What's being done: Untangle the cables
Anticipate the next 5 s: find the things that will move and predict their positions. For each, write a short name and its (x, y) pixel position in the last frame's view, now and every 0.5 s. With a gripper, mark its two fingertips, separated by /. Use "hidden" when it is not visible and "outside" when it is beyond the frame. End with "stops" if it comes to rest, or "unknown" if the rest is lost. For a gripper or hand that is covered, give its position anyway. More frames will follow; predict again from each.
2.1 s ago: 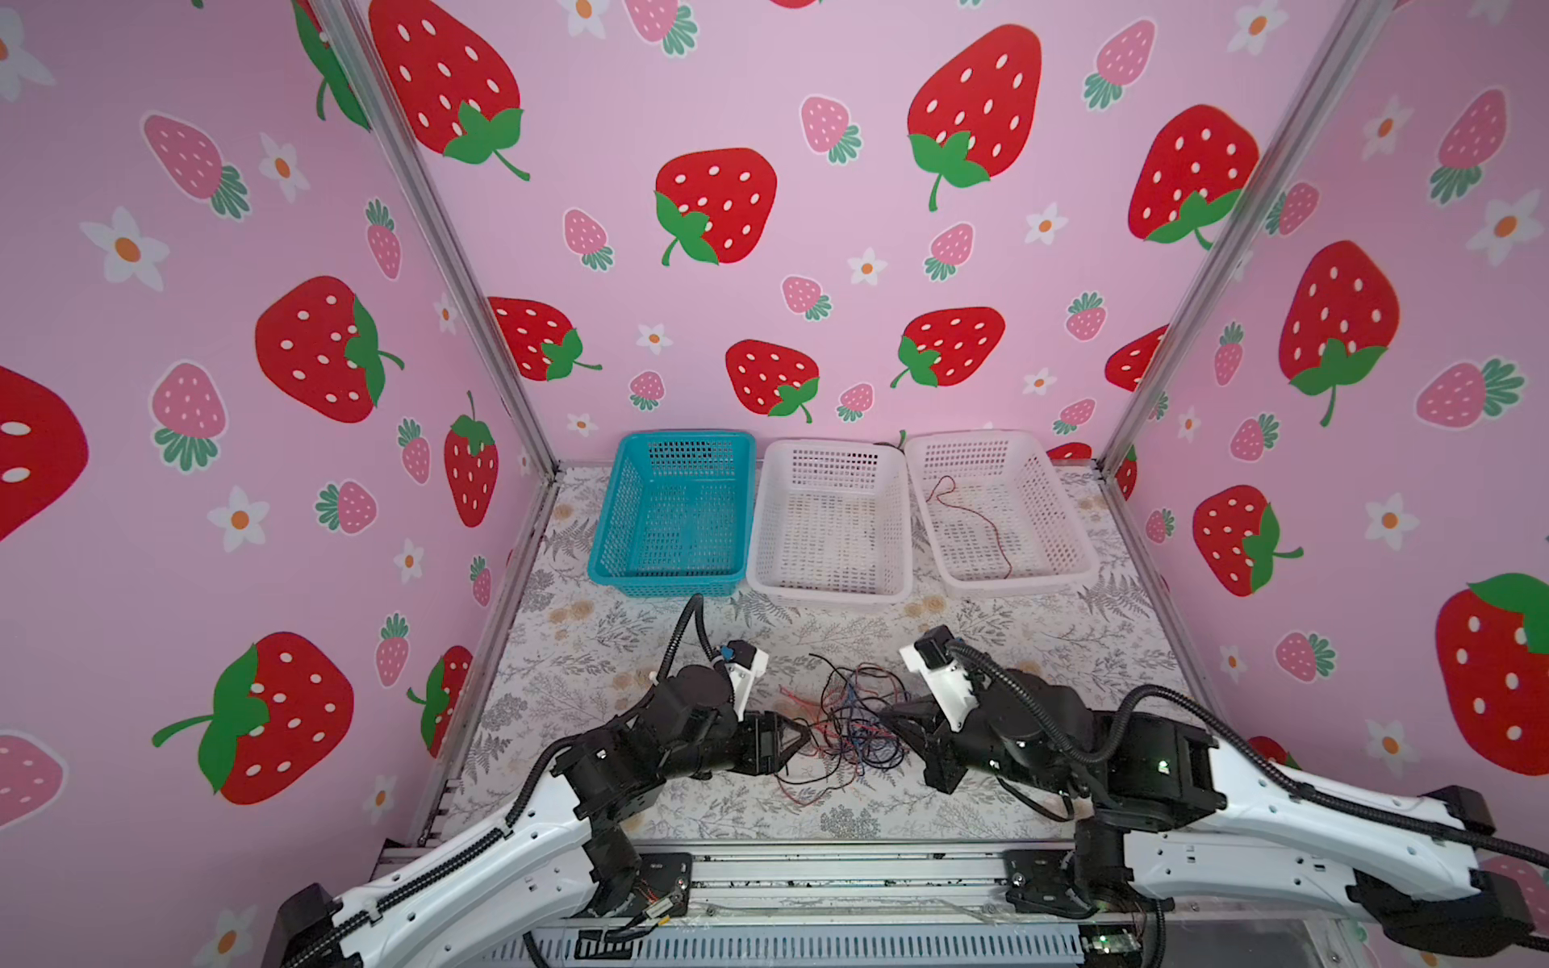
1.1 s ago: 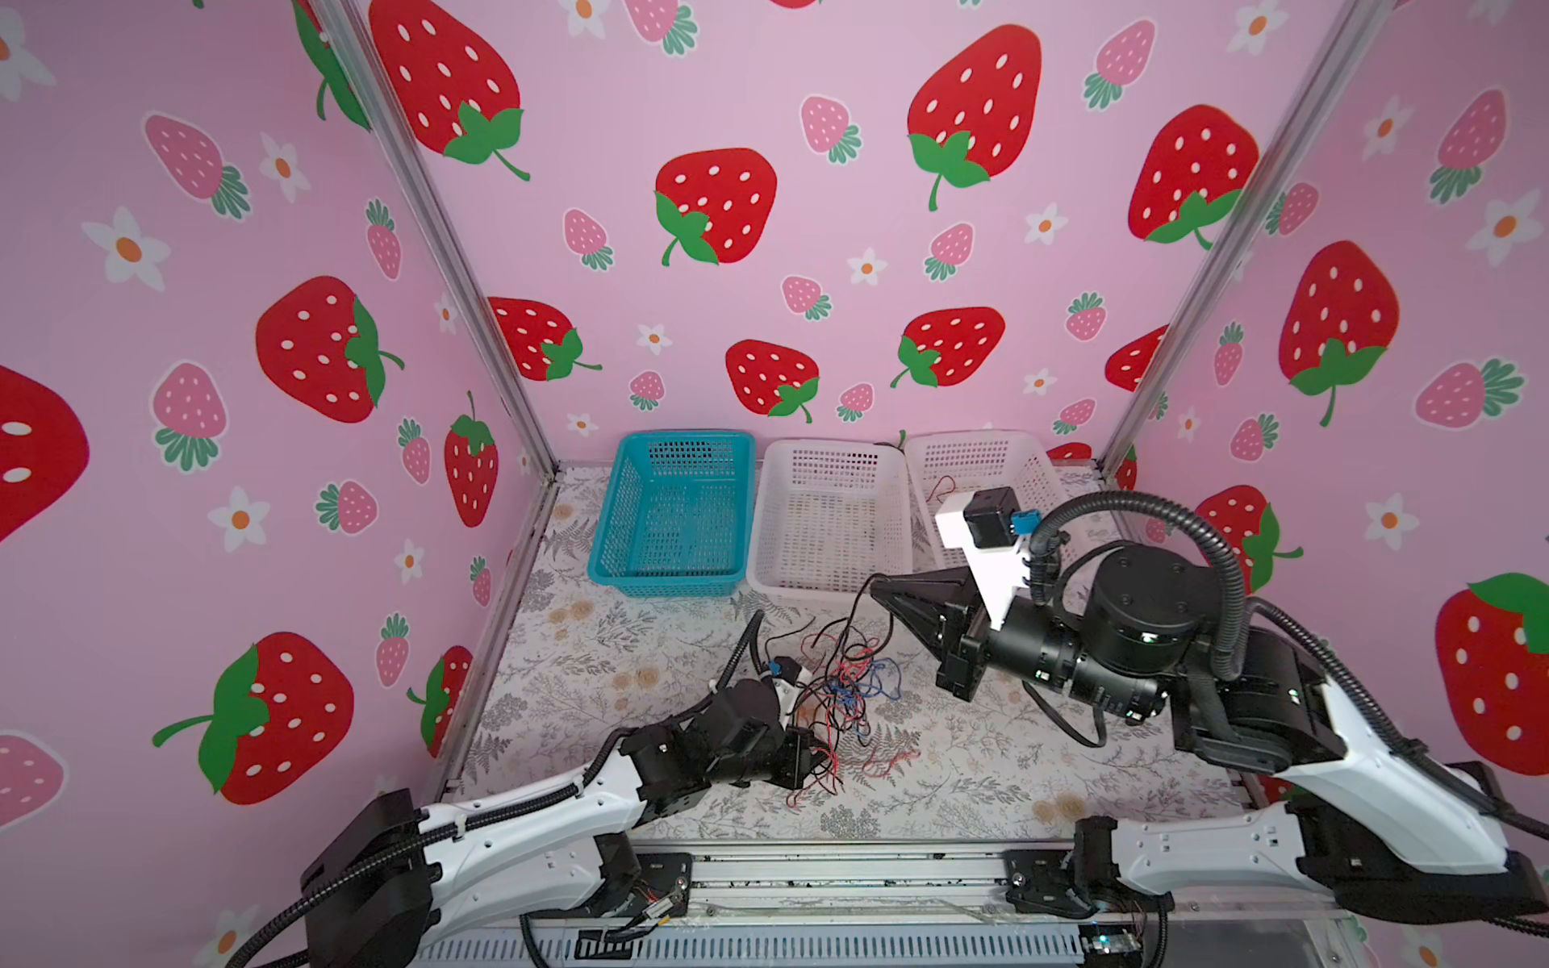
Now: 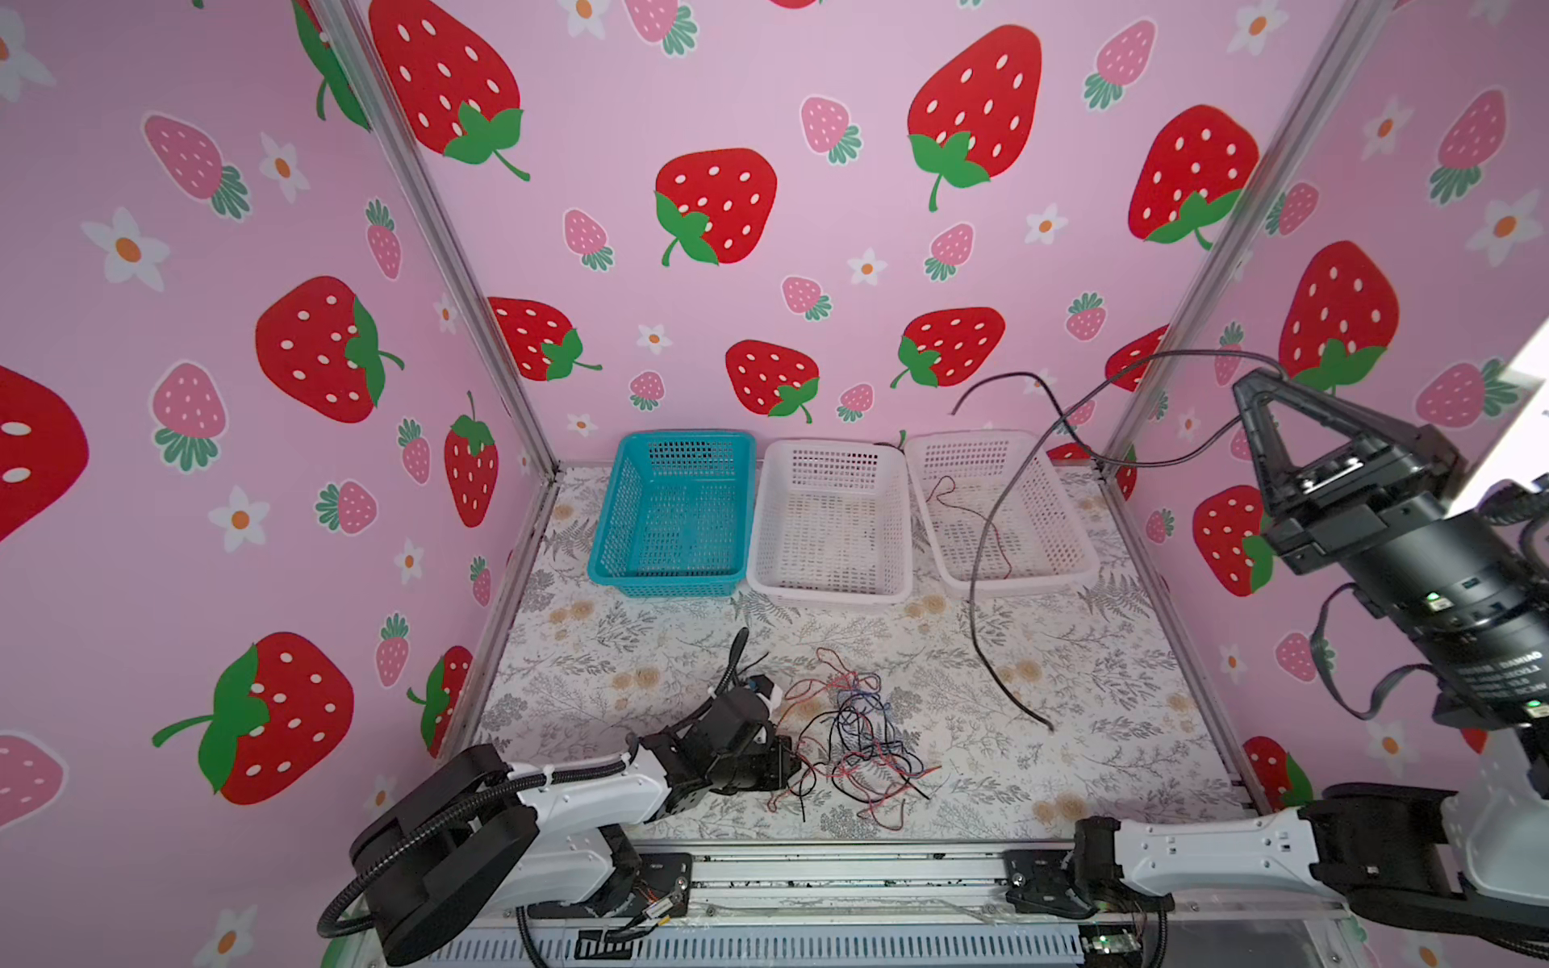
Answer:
black cable: (1082, 465) (932, 513) (871, 498) (847, 493) (837, 509) (850, 527) (862, 544) stops
robot's left gripper: (799, 765)/(799, 765) (791, 756)/(791, 756) (793, 744)/(793, 744) (793, 740)/(793, 740) (792, 739)/(792, 739) (792, 740)/(792, 740) (792, 740)/(792, 740) (793, 741)/(793, 741) (793, 734)/(793, 734) (794, 720)/(794, 720) (803, 723)/(803, 723)
robot's right gripper: (1221, 381)/(1222, 381) (987, 460)/(988, 459) (917, 418)/(918, 418) (876, 415)/(877, 415) (866, 450)/(866, 450) (871, 469)/(872, 469) (828, 513)/(853, 506) (848, 528)/(877, 521) (865, 681)/(886, 667) (867, 704)/(886, 690) (823, 676)/(844, 651)

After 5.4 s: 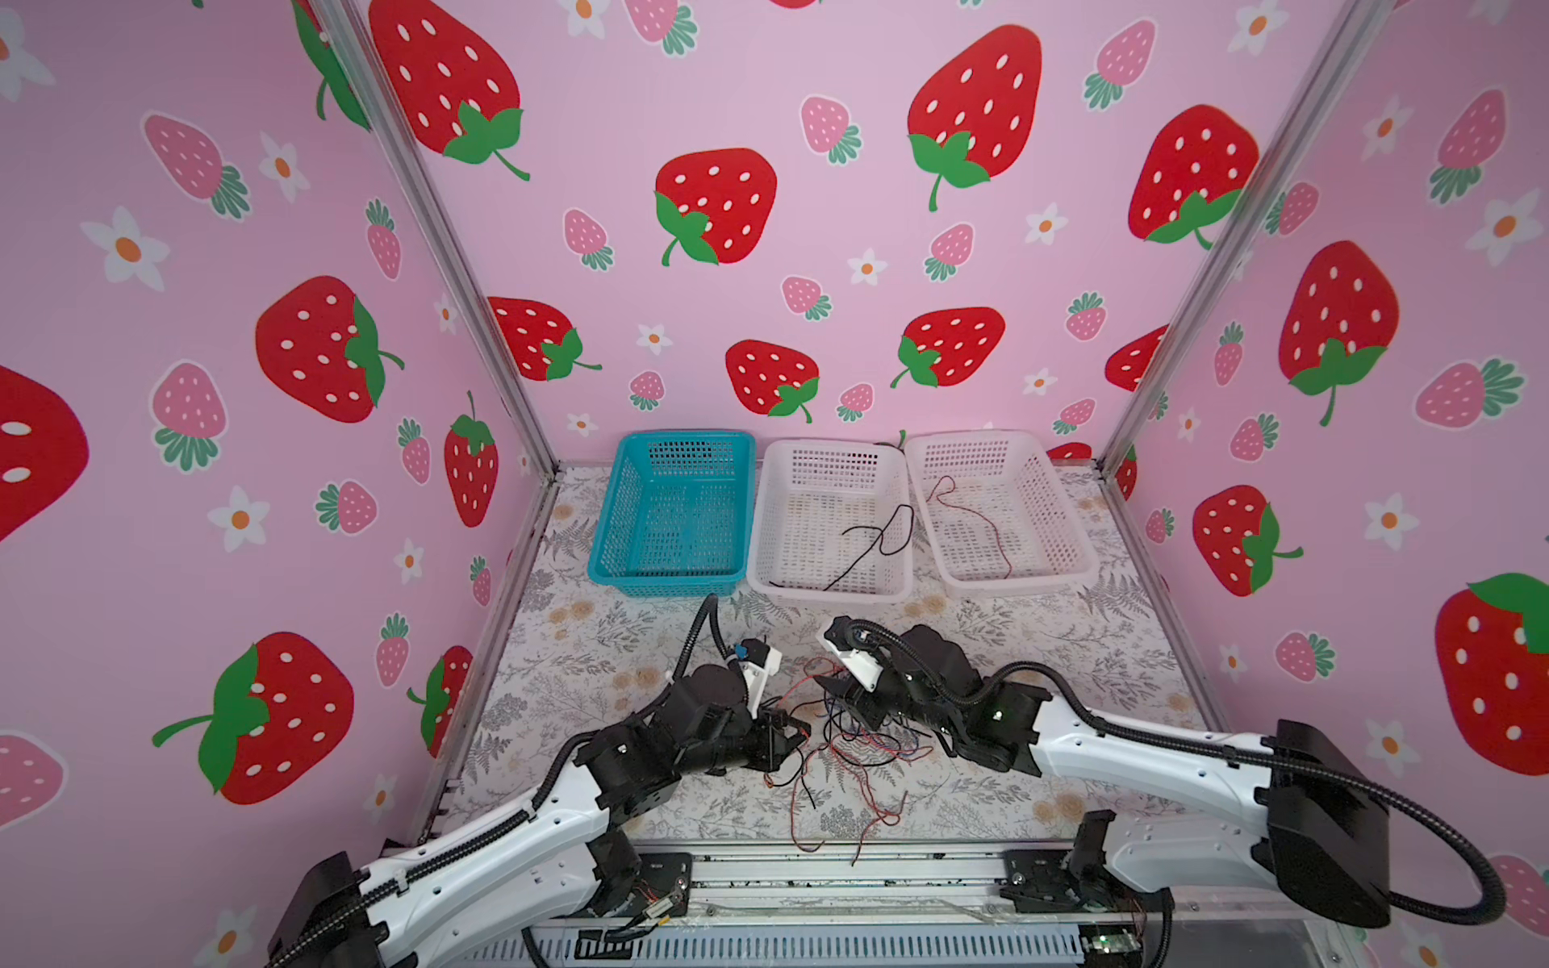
black cable: (864, 731) (862, 726) (871, 711) (867, 692) (867, 690) (868, 687) (870, 685) (883, 688) stops
red cable: (859, 719) (849, 714) (842, 673) (847, 653) (853, 653) (860, 655) (863, 659) (867, 664) (870, 668) (872, 672) (873, 681)
robot's left gripper: (809, 730)/(809, 730) (810, 725)/(812, 725) (788, 731)/(817, 741) (780, 726)/(809, 738) (746, 715)/(778, 716) (743, 745)/(802, 764) (788, 693)/(840, 723) (820, 685)/(850, 704) (828, 690)/(829, 690) (829, 696)/(847, 711) (808, 671)/(837, 700)
robot's right gripper: (815, 678)/(835, 650) (823, 658)/(823, 657) (853, 609)/(853, 608) (858, 602)/(858, 602) (876, 608)/(877, 608) (903, 604)/(904, 604) (890, 611)/(890, 610) (886, 615)/(887, 614) (891, 616)/(891, 615) (885, 623)/(885, 623) (885, 627)/(885, 627)

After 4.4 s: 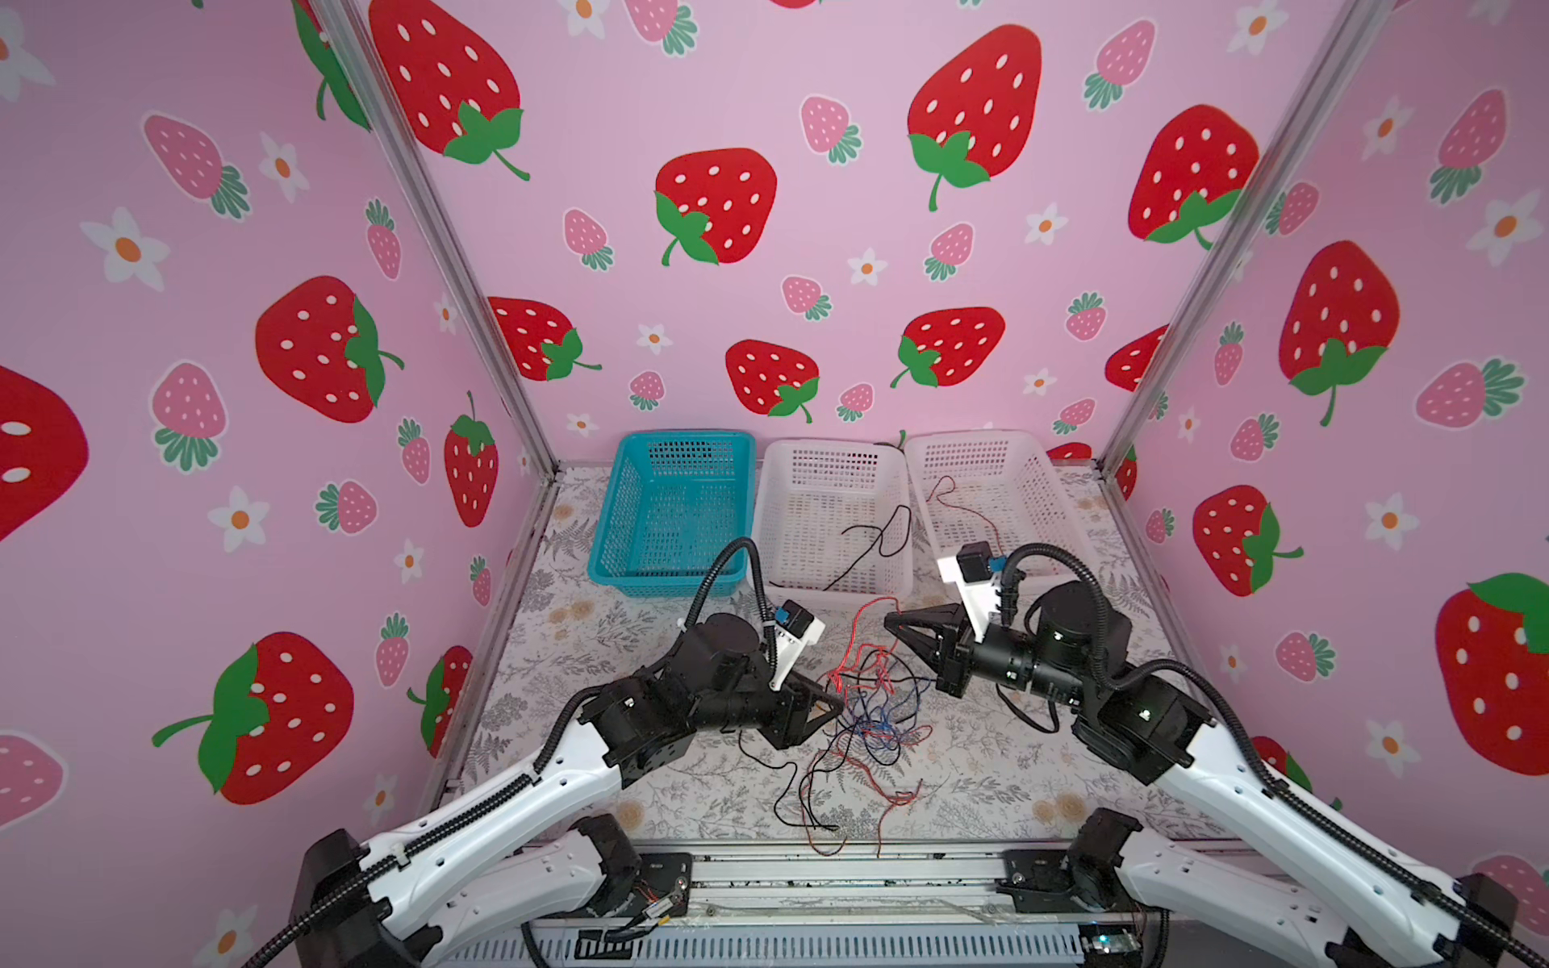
black cable: (881, 692) (880, 696) (879, 700) (881, 709) (877, 707) (862, 709) (910, 663) (917, 663) (906, 663) (884, 659) (866, 657)
black cable: (794, 777) (794, 777) (793, 778) (787, 791) (783, 793) (782, 791) (808, 748) (811, 743) (803, 748) (794, 753) (790, 758)
red cable: (871, 670) (873, 679) (874, 688) (881, 702) (879, 695) (881, 675) (925, 641) (927, 641) (903, 646) (877, 644) (855, 644)
red cable: (857, 782) (858, 783) (860, 784) (864, 789) (862, 787) (857, 784) (867, 726) stops
blue cable: (876, 714) (877, 719) (878, 725) (869, 745) (865, 740) (849, 738) (905, 670) (910, 668) (901, 660) (882, 653) (866, 652)
robot's left gripper: (824, 692)/(842, 708) (817, 678)/(843, 703) (811, 682)/(839, 715) (827, 698)/(836, 711) (834, 711)/(835, 712) (821, 713)/(821, 714) (793, 717)/(793, 717) (789, 712)/(789, 712) (811, 701)/(811, 702) (825, 702)/(825, 703) (834, 704)/(834, 704)
robot's right gripper: (887, 621)/(887, 620) (885, 627)/(885, 627) (886, 637)/(886, 636) (886, 646)/(886, 645) (888, 642)/(888, 642) (901, 609)/(902, 609) (944, 594)/(945, 594) (939, 601)/(939, 601) (891, 621)/(891, 620) (884, 602)/(885, 602) (854, 608)/(855, 608)

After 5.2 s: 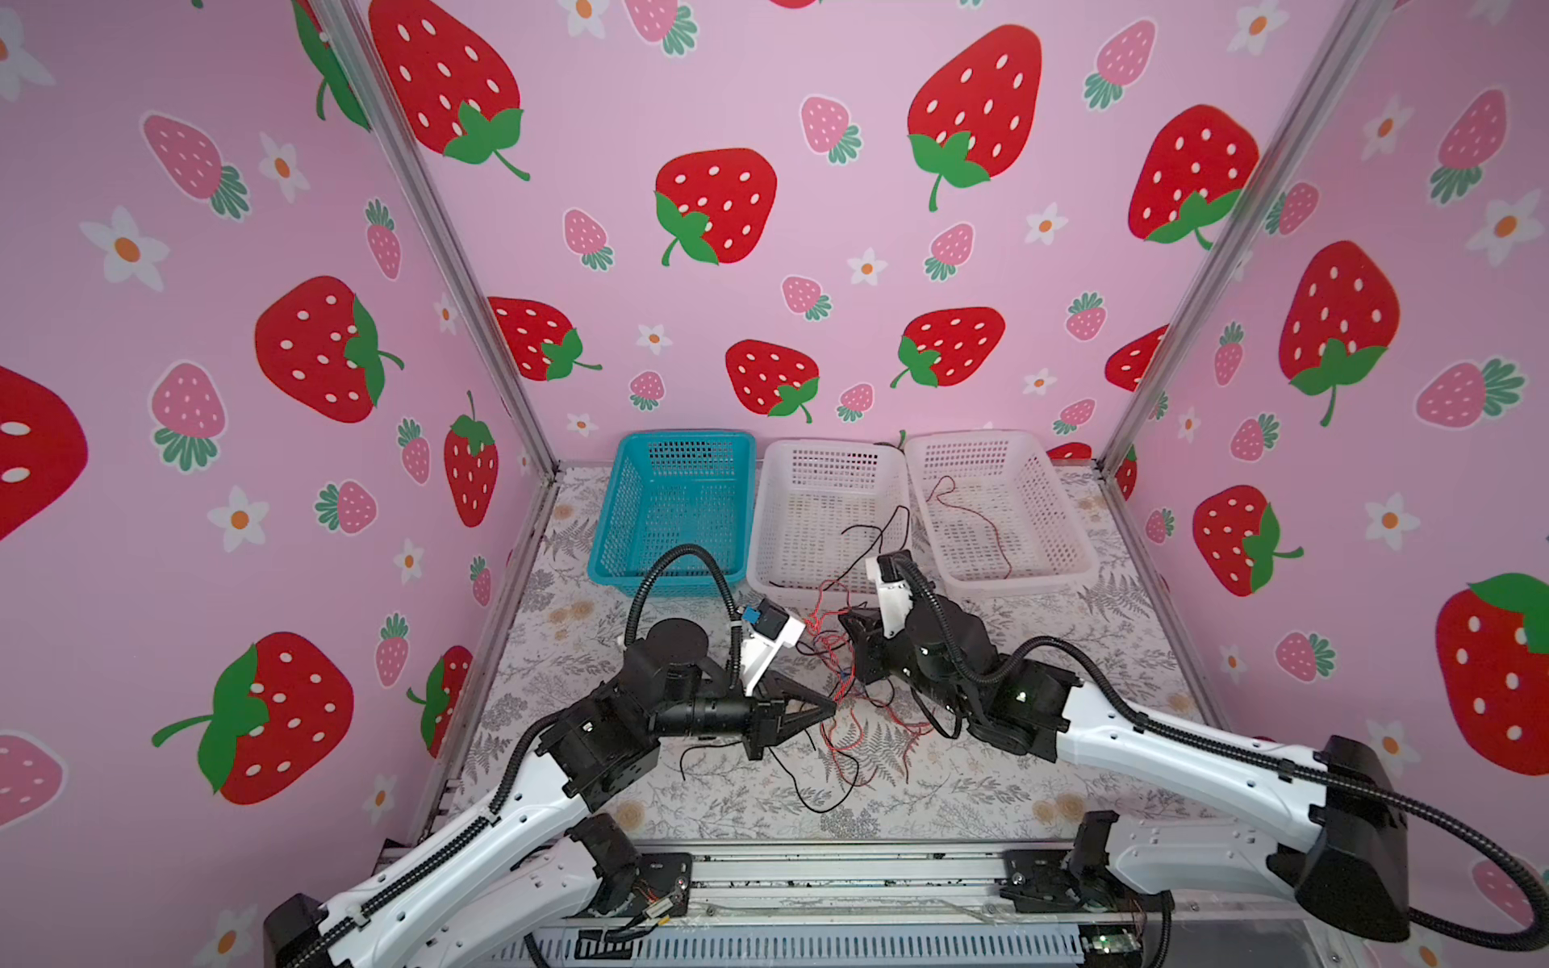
black cable: (859, 656) (835, 649) (833, 645) (830, 644) (830, 644) (830, 643) (827, 639) (823, 643) (823, 648) (825, 651) (816, 660)
blue cable: (859, 653) (816, 661) (816, 664) (816, 670) (816, 670) (815, 669) (814, 664) (816, 662) (816, 665) (814, 674) (807, 684)
robot's left gripper: (833, 706)/(833, 706) (824, 686)/(824, 687) (817, 673)/(818, 673) (817, 669)/(817, 669) (816, 670)/(816, 670) (815, 668)/(815, 668) (786, 659)/(820, 658) (744, 697)/(782, 698) (750, 696)/(779, 689) (759, 686)/(792, 690) (771, 681)/(794, 689)
robot's right gripper: (839, 617)/(840, 617) (833, 640)/(863, 626) (851, 676)/(869, 655) (835, 736)/(843, 707) (811, 717)/(823, 695) (808, 693)/(810, 691) (831, 674)/(831, 674) (878, 645)/(878, 645) (888, 663)/(888, 662) (890, 678)/(890, 677) (893, 684)/(893, 684)

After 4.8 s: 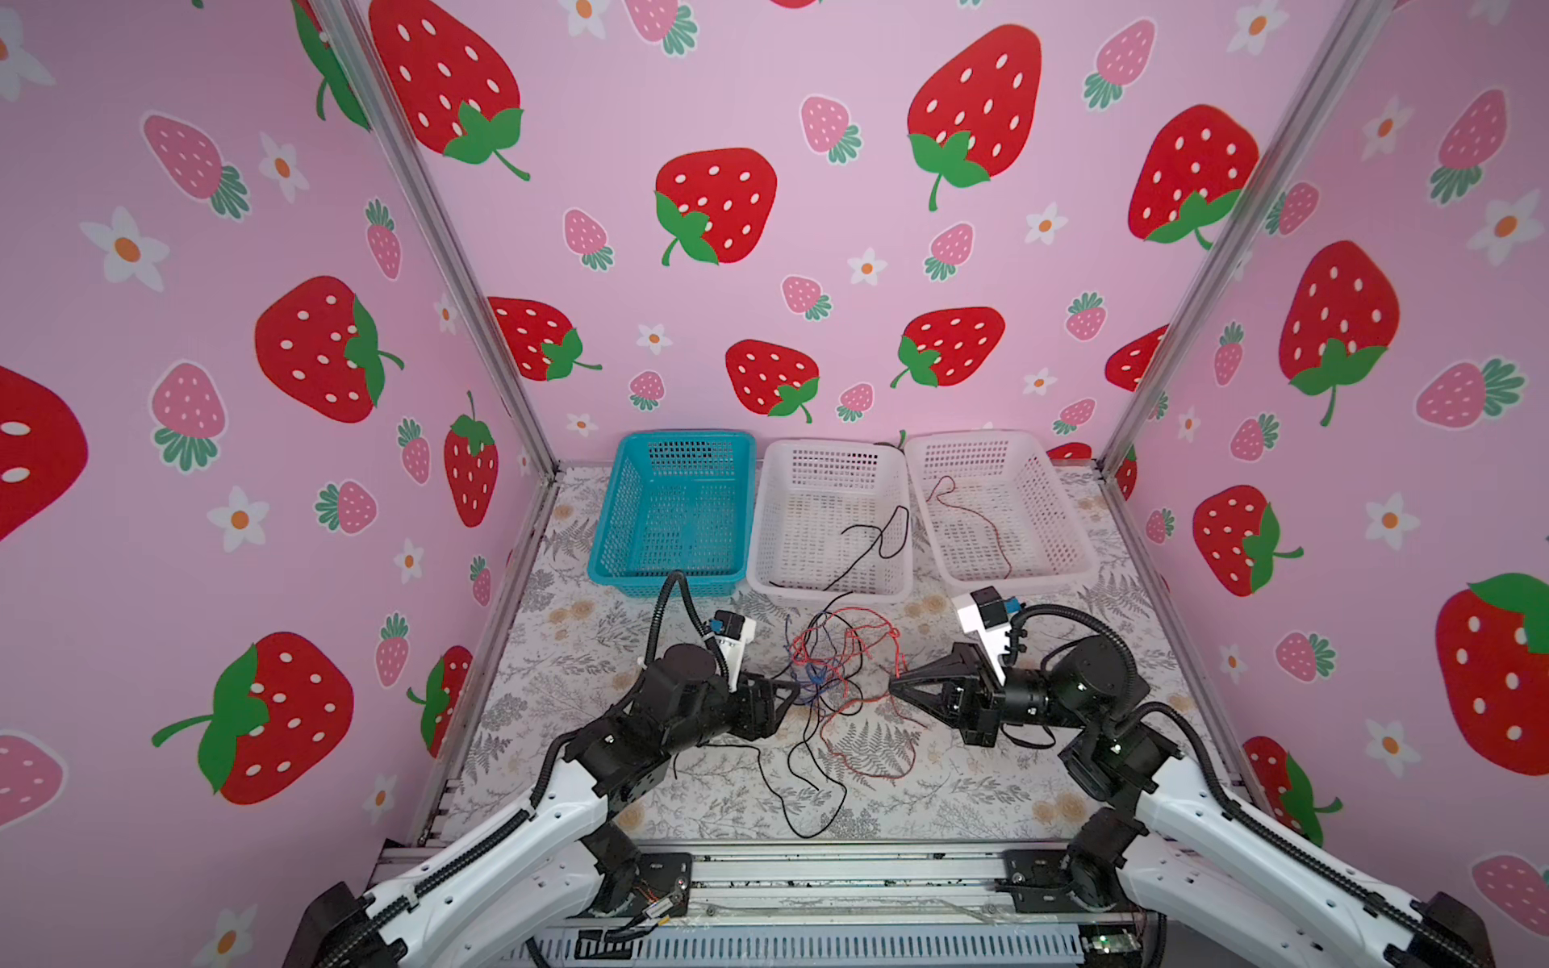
black cable: (821, 653) (808, 670) (782, 670) (792, 596) (841, 492) (850, 480) (840, 529) (823, 542) stops
black cable: (782, 774) (779, 782) (777, 794) (767, 813) stops
red cable: (845, 646) (847, 641) (864, 612) (881, 634) (891, 636) stops
robot's left gripper: (766, 679)/(798, 688) (781, 680)/(783, 680) (771, 667)/(772, 667) (782, 573)/(782, 573) (832, 426)/(833, 426) (833, 401)/(834, 401) (828, 475)/(842, 476) (784, 520)/(819, 515) (718, 701)/(757, 675) (707, 788)/(743, 758) (730, 825)/(757, 803)
robot's right gripper: (891, 684)/(891, 684) (897, 673)/(897, 673) (902, 633)/(902, 632) (914, 656)/(914, 656) (922, 669)/(922, 668) (924, 670)/(925, 670) (924, 679)/(925, 678) (931, 674)/(932, 674) stops

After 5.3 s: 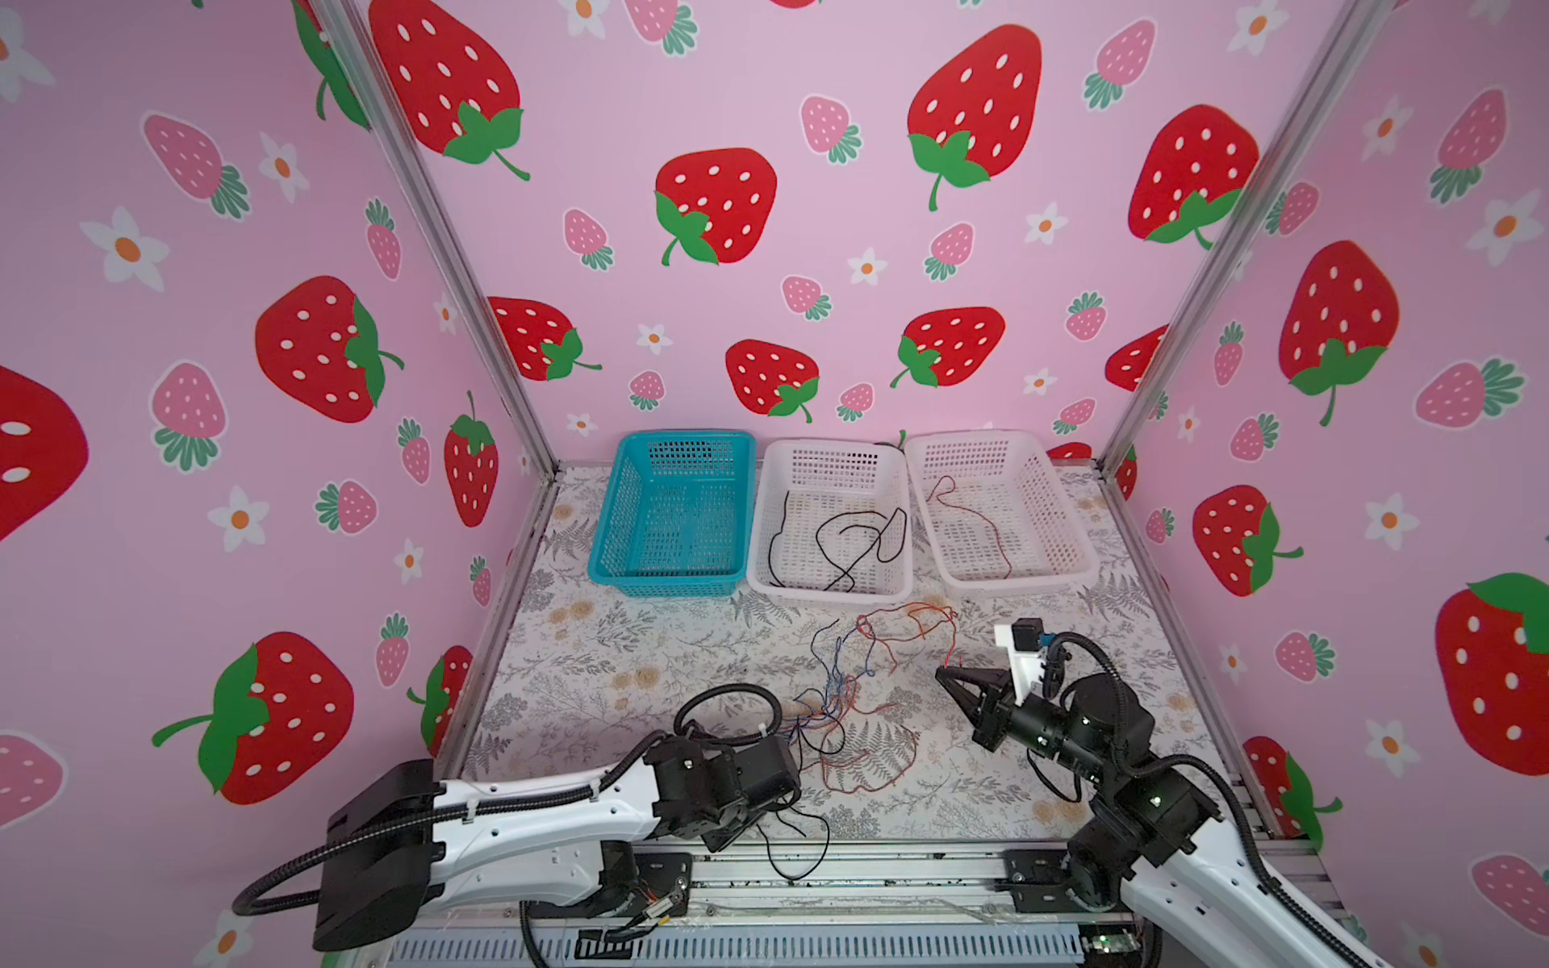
black cable: (774, 813) (791, 719) (808, 618) (845, 605) (847, 605) (828, 605) (818, 611) (814, 623) (838, 604) (861, 620) (893, 651)
red cable: (900, 636) (898, 646) (896, 657) (898, 665) (864, 695) (837, 695) (838, 689) (857, 668) (884, 649) stops
red cable: (857, 745) (858, 744) (859, 743) (867, 753) (867, 743) (867, 741) (868, 739) (875, 721) (878, 682) (861, 679) (852, 665)
blue cable: (821, 685) (827, 687) (834, 689) (862, 680) (849, 673) (810, 669) (812, 667) (828, 650) (850, 631) stops
robot's left gripper: (754, 806)/(754, 805) (771, 688)/(772, 687) (824, 492)/(824, 492) (839, 383)/(840, 383) (854, 395)/(854, 395) (839, 413)/(840, 413) (829, 428)/(830, 427) (776, 567)/(802, 558) (779, 644)/(824, 632) (743, 692)/(787, 683) (729, 705)/(772, 698)
robot's right gripper: (938, 673)/(938, 673) (938, 673)/(938, 673) (927, 686)/(934, 683) (912, 672)/(922, 654) (859, 652)/(872, 632) (826, 652)/(834, 640) (817, 633)/(817, 633) (842, 555)/(843, 555) (849, 543)/(850, 542) (875, 524)/(876, 524) (871, 522)/(871, 522)

